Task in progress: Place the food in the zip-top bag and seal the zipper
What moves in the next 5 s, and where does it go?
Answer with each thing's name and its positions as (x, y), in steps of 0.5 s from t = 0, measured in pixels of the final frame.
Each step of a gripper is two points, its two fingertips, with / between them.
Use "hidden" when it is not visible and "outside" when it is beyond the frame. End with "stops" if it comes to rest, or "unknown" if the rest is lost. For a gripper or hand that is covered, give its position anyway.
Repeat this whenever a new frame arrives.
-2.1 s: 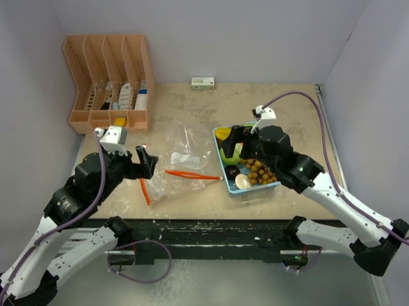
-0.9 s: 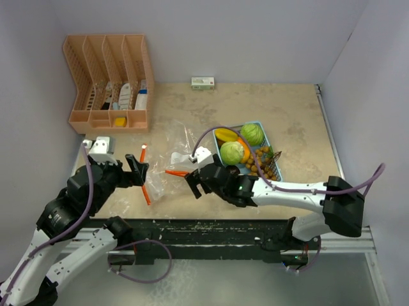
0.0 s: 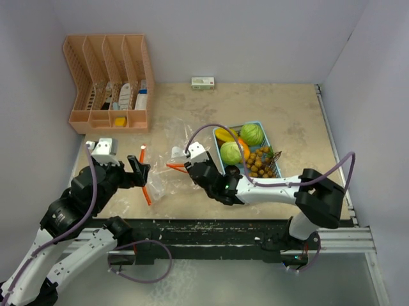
clear zip bag with orange zipper and white label: (189, 147) (188, 140) (187, 129) (198, 131) (201, 136) (200, 138) (193, 140) (185, 136) (182, 133) (166, 129) (156, 138)
plain clear zip bag with orange zipper: (173, 174) (173, 174) (173, 174) (173, 174) (173, 174) (173, 174) (172, 174) (169, 175) (163, 178) (151, 182) (151, 182)
robot's left gripper: (125, 163)/(149, 165) (126, 164)/(150, 166) (148, 152)/(170, 155) (167, 140)/(186, 143) (171, 139)/(188, 142) (171, 141)/(186, 143) (178, 143)/(178, 143) (164, 135)/(164, 135) (160, 140)/(160, 140) (142, 130)/(142, 130) (146, 131)/(146, 131)
robot's right gripper: (194, 168)/(204, 162) (201, 160)/(201, 160) (191, 142)/(191, 142) (188, 151)/(188, 151) (186, 153)/(186, 153) (187, 153)/(187, 153) (190, 158)/(190, 158) (217, 141)/(217, 141) (216, 134)/(222, 133) (196, 137)/(214, 128) (192, 147)/(209, 129)

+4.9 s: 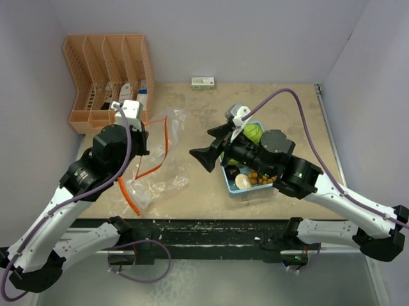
clear zip bag with orange zipper and white label: (160, 140) (146, 133) (156, 144) (167, 150) (167, 150) (167, 149) (169, 144) (169, 140) (163, 136) (171, 138) (169, 135)
pale green cabbage: (231, 153) (231, 153) (231, 153) (231, 153) (231, 155) (226, 142) (205, 146) (186, 152) (190, 137) (189, 140) (186, 143)
orange mango: hidden (242, 150) (242, 150) (242, 150) (242, 150) (237, 156) (236, 157) (236, 157) (236, 157) (236, 157) hidden
robot's left gripper: (146, 132)/(146, 132) (130, 128)/(130, 128) (153, 133)/(153, 133) (166, 139)/(166, 139) (167, 139)/(167, 139) (166, 138)/(166, 138) (171, 132)/(171, 132) (169, 131)/(169, 131) (176, 135)/(176, 135) (176, 134)/(176, 134) (175, 130)/(175, 130)
robot's right gripper: (191, 149)/(207, 130) (219, 128)/(245, 124) (227, 141)/(250, 141) (223, 148)/(245, 149) (224, 152)/(241, 154) (230, 142)/(240, 142) (194, 157)/(199, 150) (185, 153)/(192, 149) (188, 137)/(197, 134) (186, 140)/(193, 137) (185, 144)/(195, 142)

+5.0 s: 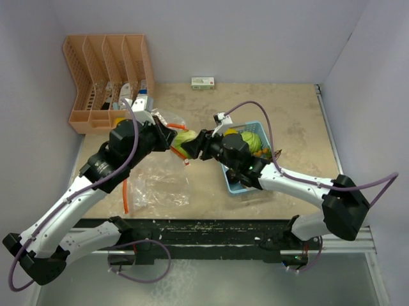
clear zip bag with orange zipper and white label: (169, 135) (181, 130) (190, 140) (206, 153) (201, 151) (199, 149) stops
pale green cabbage: (186, 143) (188, 142) (194, 140) (207, 168) (202, 165) (198, 162) (197, 162) (197, 164) stops
green cabbage: (249, 142) (249, 142) (249, 142) (249, 142) (249, 142) (249, 142) (249, 142) (250, 142) (252, 142) (245, 131) (218, 143)
yellow starfruit: (228, 135) (228, 135) (228, 135) hidden (228, 135) (228, 135) (227, 135) (227, 135) (231, 135) (241, 143) hidden
robot's left gripper: (176, 131)/(176, 131) (190, 128)/(190, 128) (189, 137)/(189, 137) (197, 148)/(197, 148) (197, 140)/(197, 140) (194, 138)/(194, 138) (193, 139)/(193, 139) (192, 139)/(192, 139) (191, 140)/(191, 140) (193, 141)/(193, 141) (194, 137)/(194, 137)
robot's right gripper: (184, 144)/(194, 142) (187, 145)/(197, 141) (191, 139)/(203, 136) (198, 146)/(221, 138) (213, 132)/(238, 128) (230, 127)/(252, 127) (242, 131)/(263, 133) (240, 136)/(260, 138) (251, 137)/(255, 138) (244, 125)/(251, 126) (219, 143)/(221, 137)

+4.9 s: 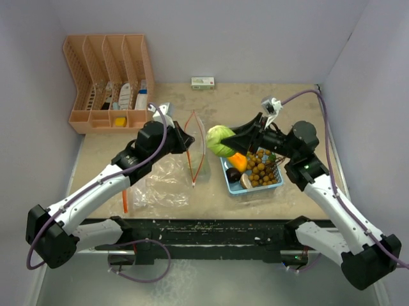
clear zip bag with orange zipper and white label: (197, 150) (197, 150) (194, 152) (198, 149) (199, 155) (200, 152) (201, 150) (201, 149) (199, 152) (198, 153) (186, 154)
plain clear zip bag with orange zipper: (157, 183) (157, 183) (146, 187) (142, 188) (142, 188) (142, 188) (142, 188) (142, 188) (142, 188) (142, 188) (137, 192)
pale green cabbage: (198, 166) (198, 166) (191, 168) (198, 166) (197, 167) (200, 165) (200, 165) (200, 166) (203, 171) (204, 172) (191, 175)
green cabbage: (221, 141) (200, 153) (203, 147) (202, 140) (198, 150) (201, 146) (198, 142) (194, 141) (190, 151) (192, 151) (176, 155)
robot's left gripper: (193, 138)/(193, 138) (193, 138)/(193, 138) (187, 137)/(187, 137) (189, 141)/(189, 141) (191, 142)/(191, 142) (193, 139)/(193, 139) (193, 140)/(193, 140) (194, 141)/(194, 141) (191, 141)/(191, 141) (186, 144)/(186, 144) (171, 144)/(171, 144)
robot's right gripper: (222, 139)/(225, 133) (202, 151)/(203, 145) (203, 144)/(208, 141) (199, 139)/(205, 135) (193, 149)/(202, 146) (192, 139)/(212, 134) (194, 141)/(217, 133) (199, 138)/(221, 132) (197, 145)/(214, 141) (208, 145)/(209, 145) (197, 146)/(208, 141)

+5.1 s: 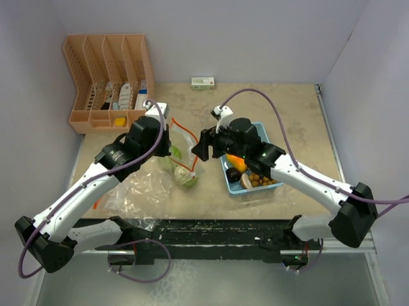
orange mango: (236, 160) (236, 160) (236, 160) (236, 160) (235, 160) (231, 154) (225, 145) (217, 139) (202, 144) (187, 150) (182, 153)
robot's right gripper: (193, 149)/(207, 142) (210, 138)/(232, 134) (228, 147)/(249, 146) (225, 156)/(246, 154) (225, 157)/(244, 155) (226, 156)/(240, 155) (225, 139)/(241, 138) (197, 137)/(209, 130) (176, 143)/(186, 138) (168, 141)/(182, 139) (169, 146)/(190, 143)

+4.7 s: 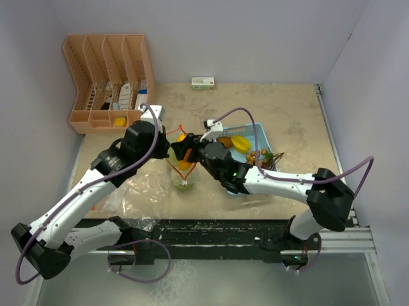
orange mango: (183, 152) (181, 154) (178, 156) (177, 157) stops
yellow starfruit: (240, 144) hidden hidden hidden (241, 144) (242, 142) (244, 140) (243, 142) (244, 141) (243, 141) (215, 139)
dark purple round fruit: hidden hidden (233, 180) (233, 180) (233, 180) (231, 173) (228, 162) (228, 158) stops
white and brown mushroom: hidden hidden (246, 182) (246, 182) (246, 182) (244, 179) (240, 172) stops
bunch of brown longans: (261, 169) (261, 169) (261, 169) (261, 169) (261, 169) (259, 166) (257, 162) stops
robot's right gripper: (173, 144)/(187, 143) (169, 149)/(190, 144) (196, 132)/(218, 130) (231, 134)/(253, 136) (233, 142)/(253, 142) (235, 147)/(250, 148) (242, 140)/(243, 141) (236, 139)/(255, 142) (236, 139)/(254, 143) (242, 136)/(254, 139) (225, 126)/(238, 126)

